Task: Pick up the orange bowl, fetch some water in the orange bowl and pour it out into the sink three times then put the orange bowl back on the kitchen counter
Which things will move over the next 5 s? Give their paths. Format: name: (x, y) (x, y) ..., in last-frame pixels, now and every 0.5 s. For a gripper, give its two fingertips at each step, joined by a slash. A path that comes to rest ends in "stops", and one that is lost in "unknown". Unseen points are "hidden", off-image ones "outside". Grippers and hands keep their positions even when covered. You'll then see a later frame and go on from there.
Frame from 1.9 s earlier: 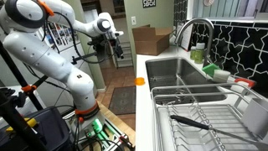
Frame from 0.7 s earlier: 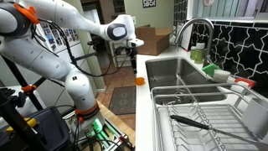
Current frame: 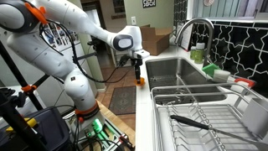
orange bowl: (140, 81) (140, 81) (140, 82) (149, 73) (153, 68) (165, 64) (172, 61) (178, 59) (179, 58) stops
gripper: (139, 83)/(139, 78) (140, 87)/(139, 83) (140, 85)/(140, 85) (150, 78)/(149, 78) (153, 70)/(153, 69) (166, 66)/(166, 66) (176, 66)/(176, 66) (178, 62)/(178, 62) (179, 61)/(179, 61) stops

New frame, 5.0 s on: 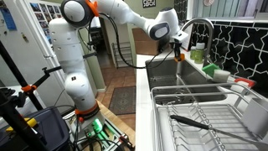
orange bowl: (180, 57) (183, 59) (194, 57) (198, 54) (200, 51) (198, 54) (189, 60) (180, 65) (181, 63) (181, 61) (181, 59)
gripper: (180, 61)/(180, 61) (182, 62)/(182, 61) (196, 60)/(195, 60) (205, 50)/(205, 50) (201, 50)/(201, 50) (198, 54)/(198, 54) (190, 63)/(190, 63) (180, 67)/(181, 67) (178, 66)/(178, 65) (180, 64)/(180, 63) (180, 63)/(180, 62)

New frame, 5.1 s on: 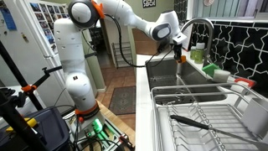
orange bowl: (181, 59) (182, 61) (189, 59) (194, 56) (192, 53) (188, 55) (184, 59) (179, 61) (177, 58) (179, 56) (180, 57)
gripper: (180, 63)/(180, 62) (181, 64)/(181, 63) (191, 64)/(191, 64) (197, 54)/(197, 54) (193, 51)/(193, 51) (190, 52)/(190, 52) (185, 58)/(185, 58) (179, 63)/(179, 63) (176, 61)/(176, 60) (178, 59)/(178, 59) (179, 59)/(179, 59)

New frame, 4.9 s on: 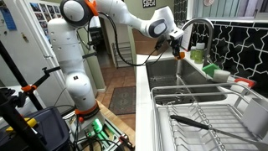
orange bowl: (180, 56) (182, 59) (191, 56) (195, 54) (193, 55) (189, 57) (179, 64) (166, 69) (158, 72) (150, 75) (147, 76)
gripper: (179, 59)/(179, 59) (182, 62)/(182, 61) (194, 58)/(194, 58) (197, 52)/(197, 52) (194, 53)/(194, 53) (191, 55)/(191, 55) (180, 64)/(180, 64) (165, 71)/(165, 71) (154, 75)/(154, 75) (150, 77)/(150, 77) (149, 76)/(149, 76)

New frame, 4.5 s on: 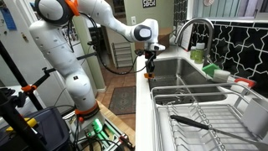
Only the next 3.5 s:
orange bowl: (149, 75) (147, 76) (145, 77) stops
gripper: (150, 77)/(150, 77) (148, 76)/(148, 76) (145, 78)/(145, 78) (144, 79)/(144, 78) (145, 79)/(143, 76) (146, 79)/(143, 75) (146, 71)/(143, 67) (150, 58)/(150, 53)

